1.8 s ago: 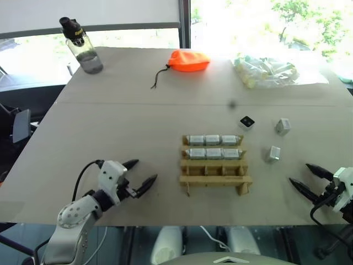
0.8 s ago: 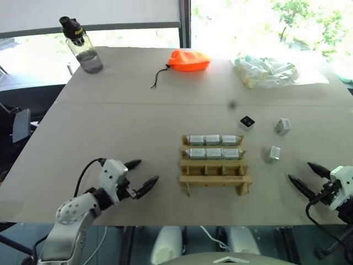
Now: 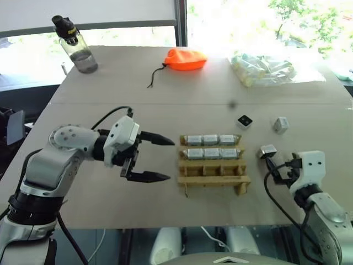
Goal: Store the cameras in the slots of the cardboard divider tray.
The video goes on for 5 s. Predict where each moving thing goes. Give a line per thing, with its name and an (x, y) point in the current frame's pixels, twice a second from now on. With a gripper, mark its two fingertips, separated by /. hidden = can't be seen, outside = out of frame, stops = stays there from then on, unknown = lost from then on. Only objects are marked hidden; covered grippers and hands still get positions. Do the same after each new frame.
small silver camera with black face: (267, 152) (267, 152) (267, 152) (257, 152) (233, 152) (209, 152) (199, 165) (196, 169) stops
left gripper: (175, 145)/(171, 178) (173, 144)/(168, 178) (170, 144)/(166, 179) (167, 143)/(164, 178) (167, 142)/(163, 177) (166, 141)/(162, 175) (165, 143)/(162, 177) (165, 142)/(162, 177) (165, 141)/(162, 176) (168, 133)/(166, 167) (173, 119)/(172, 154)
right gripper: (286, 161)/(266, 157) (282, 151)/(267, 158) (278, 141)/(268, 159) (261, 140)/(256, 161) (236, 142)/(231, 159) (210, 143)/(205, 158) (199, 157)/(196, 171) (197, 161)/(194, 176) (208, 142)/(205, 166) (241, 126)/(231, 145) (283, 120)/(265, 123)

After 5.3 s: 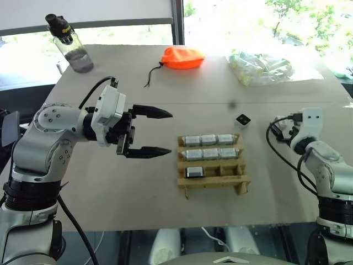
small silver camera: (280, 124) (263, 133) (240, 144) (221, 163) (216, 171) stops
small silver camera with black face: (246, 123) (246, 123) (246, 123) (246, 123) (246, 123) (246, 123) (246, 123) (246, 123) (246, 123) (245, 121) (235, 114)
left gripper: (173, 116)/(172, 151) (170, 116)/(170, 150) (166, 116)/(168, 149) (162, 119)/(165, 152) (158, 120)/(161, 155) (158, 122)/(161, 157) (159, 122)/(162, 158) (157, 117)/(162, 150) (154, 114)/(162, 144) (154, 111)/(163, 138) (163, 108)/(173, 132)
right gripper: (288, 119)/(271, 124) (268, 127)/(255, 135) (243, 137)/(235, 148) (221, 154)/(221, 169) (214, 162)/(219, 177) (212, 161)/(218, 179) (216, 147)/(220, 178) (241, 107)/(228, 124) (247, 113)/(234, 126) (250, 116)/(238, 126) (238, 107)/(231, 120)

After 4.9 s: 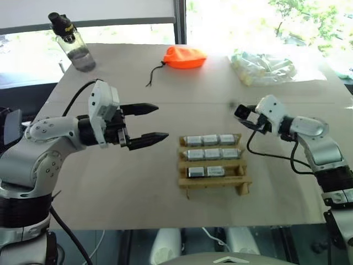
small silver camera with black face: (243, 113) (205, 115) (195, 118) (195, 117) (212, 131) (236, 157) (235, 157) (235, 162) (235, 164) (234, 167) (233, 169)
left gripper: (159, 108)/(169, 134) (179, 107)/(190, 126) (190, 112)/(194, 118) (190, 112)/(194, 118) (207, 124)/(210, 134) (231, 151)/(234, 161) (231, 151)/(233, 161) (231, 155)/(233, 166) (231, 158)/(233, 169) (230, 161)/(232, 171) (228, 155)/(233, 181)
right gripper: (246, 107)/(238, 120) (204, 105)/(206, 123) (192, 108)/(197, 125) (194, 104)/(197, 134) (271, 115)/(261, 143) (293, 176)/(292, 204) (298, 161)/(297, 190) (297, 159)/(296, 188) (297, 156)/(295, 185) stops

